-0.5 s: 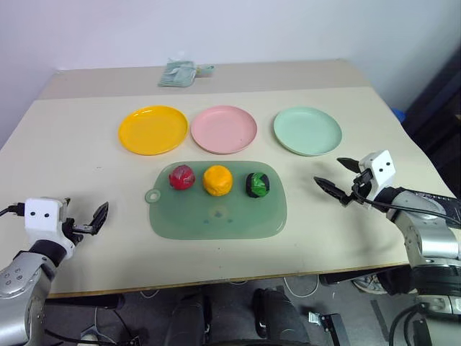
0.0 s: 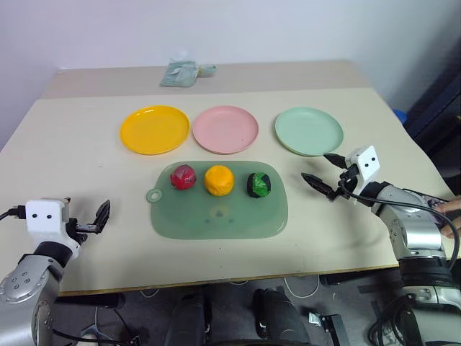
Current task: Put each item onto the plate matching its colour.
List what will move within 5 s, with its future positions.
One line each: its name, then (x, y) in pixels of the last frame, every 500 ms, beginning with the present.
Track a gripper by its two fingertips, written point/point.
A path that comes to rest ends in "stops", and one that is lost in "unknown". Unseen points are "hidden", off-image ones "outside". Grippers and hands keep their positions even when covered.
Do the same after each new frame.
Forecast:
red ball: (182, 177) (182, 177) (182, 177) (182, 177) (183, 174) (183, 172) (205, 117) (224, 133) (216, 132) stops
left gripper: (68, 197)/(109, 200) (103, 181)/(139, 186) (137, 164)/(170, 173) (166, 160)/(194, 173) (171, 166)/(197, 181) (171, 167)/(192, 178) (196, 117)/(214, 124) (215, 131)/(233, 137) (194, 122)/(221, 132) (209, 163)/(226, 187) (210, 165)/(229, 187)
right gripper: (301, 173)/(323, 155) (294, 164)/(318, 144) (287, 154)/(312, 134) (269, 165)/(296, 142) (255, 199)/(275, 170) (247, 190)/(269, 162) (241, 177)/(264, 150) (253, 165)/(279, 143) (253, 169)/(279, 147) (253, 177)/(277, 154) (251, 181)/(276, 156)

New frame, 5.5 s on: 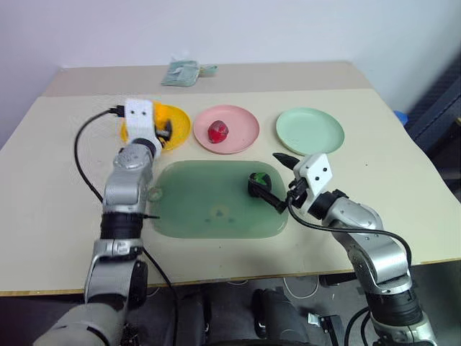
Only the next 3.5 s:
yellow ball: (154, 117) (143, 129) (149, 131) stops
green and black ball: (259, 185) (259, 185) (259, 185) (259, 185) (259, 182) (274, 166) (296, 149) (310, 138)
left gripper: (142, 118)/(169, 120) (138, 129)/(167, 134) (168, 134)/(195, 150) (205, 180)/(223, 208) (211, 194)/(226, 224) (196, 188)/(215, 214) (175, 178)/(197, 200) (143, 178)/(169, 195)
right gripper: (249, 178)/(272, 154) (244, 176)/(268, 151) (245, 178)/(269, 154) (247, 186)/(270, 165) (248, 184)/(264, 173) (262, 168)/(278, 156) (279, 151)/(302, 136) (288, 163)/(313, 144)

